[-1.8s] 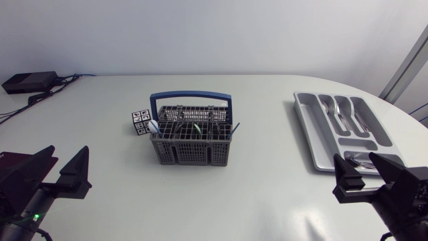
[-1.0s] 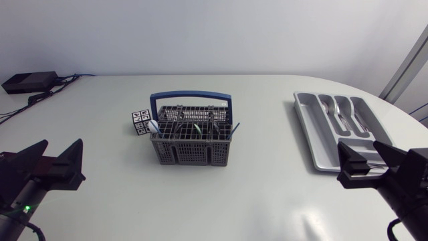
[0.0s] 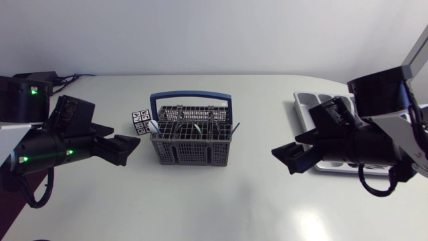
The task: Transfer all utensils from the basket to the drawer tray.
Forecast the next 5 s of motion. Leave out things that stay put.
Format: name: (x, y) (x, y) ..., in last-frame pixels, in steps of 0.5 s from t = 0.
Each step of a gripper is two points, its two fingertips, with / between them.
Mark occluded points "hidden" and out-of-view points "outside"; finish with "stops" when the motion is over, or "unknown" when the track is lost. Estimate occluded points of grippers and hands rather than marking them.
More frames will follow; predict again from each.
blue straw: (163, 139) (163, 139) (163, 139) (163, 137) (163, 135) (157, 123) (154, 99) (196, 139) (203, 140) (207, 141) (210, 143)
robot's left gripper: (114, 129)/(142, 141) (137, 124)/(157, 138) (147, 115)/(160, 126) (156, 122)/(161, 126) (158, 122)/(158, 122) (148, 93)/(148, 93) (149, 76)/(149, 76) (192, 113)/(192, 113) (200, 116)/(201, 116) (203, 113)/(204, 114) (177, 70)/(186, 69)
robot's right gripper: (270, 155)/(296, 141) (259, 159)/(282, 141) (255, 158)/(278, 141) (255, 159)/(277, 141) (253, 160)/(275, 142) (251, 163)/(273, 144) (240, 158)/(262, 135) (212, 163)/(231, 137) (204, 169)/(217, 149) (207, 160)/(209, 158) (212, 164)/(212, 163)

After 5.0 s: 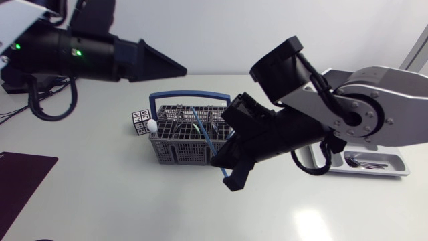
blue straw: (210, 143) (257, 138) (304, 132) (328, 133) (316, 145) (316, 145) (316, 145) (316, 145) (316, 145) (316, 145) hidden
small white plastic spoon: (158, 136) (158, 136) (158, 136) (158, 136) (158, 136) (158, 136) (157, 132) (156, 128) (151, 119) (148, 105) (171, 128)
robot's left gripper: (177, 70)/(186, 69) (121, 67)/(131, 66) (122, 108)/(132, 111) (129, 121)/(139, 125) (143, 119)/(152, 125) (147, 123)/(156, 128) (152, 123)/(156, 125) (156, 121)/(157, 121) (148, 106)/(149, 106) (138, 89)/(138, 89) (172, 117)/(172, 117)
robot's right gripper: (212, 164)/(212, 163) (273, 121)/(274, 120) (321, 133)/(322, 133) (322, 143)/(325, 143) (292, 129)/(311, 126) (243, 136)/(264, 123) (231, 144)/(251, 128) (228, 148)/(248, 130) (226, 150)/(246, 131) (223, 154)/(242, 132) (217, 170)/(232, 139)

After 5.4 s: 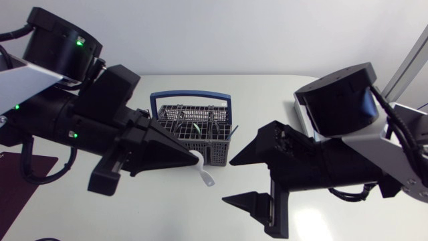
small white plastic spoon: (201, 168) (216, 192) (218, 196) (217, 199) (278, 175) (339, 151) (360, 149) (372, 150) (370, 157) (367, 159) (367, 159)
robot's left gripper: (198, 163)/(198, 163) (217, 192)/(217, 192) (218, 193)/(218, 193) (217, 174)/(218, 187) (193, 114)/(205, 127) (175, 117)/(188, 130) (174, 118)/(188, 131) (173, 118)/(186, 132) (173, 123)/(187, 136) (172, 123)/(186, 136) (171, 125)/(184, 139)
robot's right gripper: (221, 204)/(230, 165) (215, 218)/(219, 183) (215, 207)/(215, 200) (215, 207)/(215, 206) (247, 183)/(247, 183) (337, 157)/(337, 157) (370, 159)/(370, 159) (381, 152)/(381, 152) (385, 162)/(385, 161) (384, 169)/(395, 148) (365, 154)/(385, 129)

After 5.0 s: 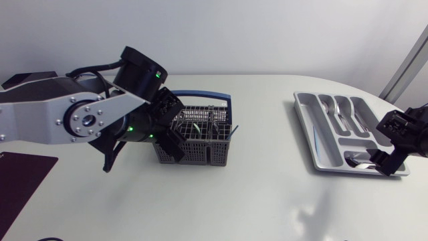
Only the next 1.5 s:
robot's left gripper: (171, 125)/(184, 139) (171, 120)/(182, 132) (174, 122)/(181, 129) (179, 124)/(180, 125)
robot's right gripper: (365, 154)/(385, 129) (322, 160)/(343, 135) (302, 163)/(323, 138) (292, 170)/(313, 144)

